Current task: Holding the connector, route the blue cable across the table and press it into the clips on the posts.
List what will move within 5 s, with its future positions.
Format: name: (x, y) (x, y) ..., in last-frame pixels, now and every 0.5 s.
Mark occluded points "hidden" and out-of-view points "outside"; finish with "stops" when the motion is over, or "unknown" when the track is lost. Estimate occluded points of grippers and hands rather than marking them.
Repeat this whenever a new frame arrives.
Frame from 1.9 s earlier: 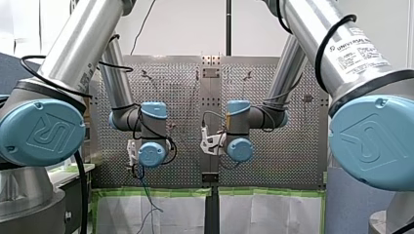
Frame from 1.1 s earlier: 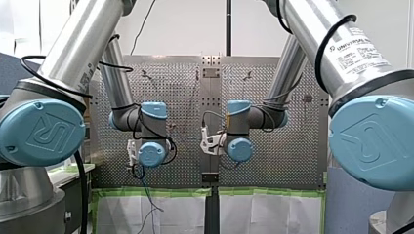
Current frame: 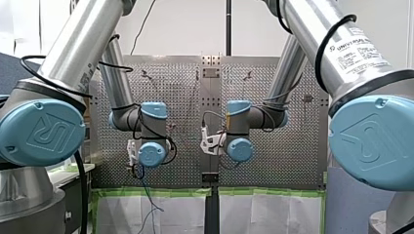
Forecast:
blue cable with connector: (151, 201) (151, 201) (151, 201) (151, 201) (151, 201) (151, 201) (151, 201) (151, 201) (151, 200) (150, 198) (146, 190)
robot's left gripper: (169, 141) (169, 141) (169, 141) (169, 141) (169, 141) (168, 144) (168, 144) (168, 144) (166, 143) (162, 125) (149, 113)
robot's right gripper: (221, 139) (221, 139) (221, 139) (221, 139) (221, 139) (221, 140) (221, 142) (225, 165) (221, 156) (209, 126) (199, 108)

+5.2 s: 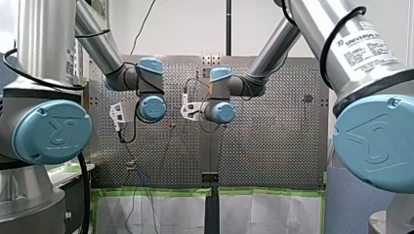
blue cable with connector: (144, 186) (142, 181) (141, 178) (140, 175) stops
robot's left gripper: (145, 107) (143, 96) (140, 89) (139, 79) (137, 74) (136, 71) (135, 75) (132, 74) (132, 69) (130, 74) (121, 72)
robot's right gripper: (195, 111) (185, 104) (180, 90) (181, 81) (178, 86) (174, 84) (173, 87) (172, 82) (172, 80) stops

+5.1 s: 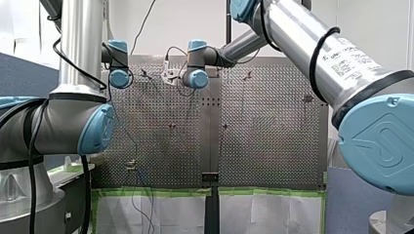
robot's left gripper: (122, 73) (128, 81) (130, 82) (129, 83) (131, 78) (126, 80) (129, 79) (134, 68) (144, 74) (153, 68) (156, 71)
robot's right gripper: (174, 79) (175, 79) (178, 79) (179, 79) (180, 80) (184, 78) stops

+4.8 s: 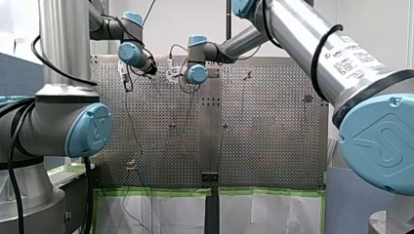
blue cable with connector: (138, 169) (138, 170) (138, 170) (138, 170) (140, 176) (148, 181) (152, 180) (152, 180) (153, 179) stops
robot's left gripper: (155, 67) (158, 75) (160, 71) (156, 75) (153, 87) (151, 99) (151, 111) (155, 124) (156, 129) stops
robot's right gripper: (183, 78) (183, 78) (183, 78) (182, 78) (182, 89) (184, 104) (187, 114) (188, 121) (191, 124) (193, 130) (196, 128)

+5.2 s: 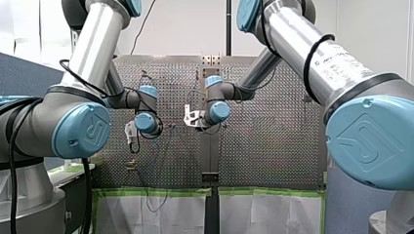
robot's left gripper: (158, 128) (157, 124) (157, 122) (157, 122) (157, 126) (161, 130) (166, 123) (168, 119) (179, 119) (183, 126) (183, 121)
robot's right gripper: (198, 127) (201, 127) (205, 125) (206, 124) (208, 123) stops

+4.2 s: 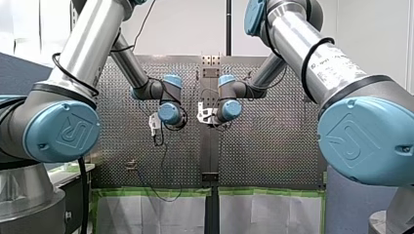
blue cable with connector: (162, 175) (162, 175) (162, 175) (162, 174) (162, 169) (163, 160) (163, 147) (163, 138) (163, 132) stops
robot's left gripper: (182, 121) (182, 125) (183, 120) (181, 121) (179, 123) (181, 108) (181, 89) (179, 69) (187, 69) (189, 79) (190, 77)
robot's right gripper: (210, 123) (210, 123) (210, 123) (210, 123) (210, 119) (212, 99) (216, 89) (222, 69) (220, 67) (220, 80) (220, 77)

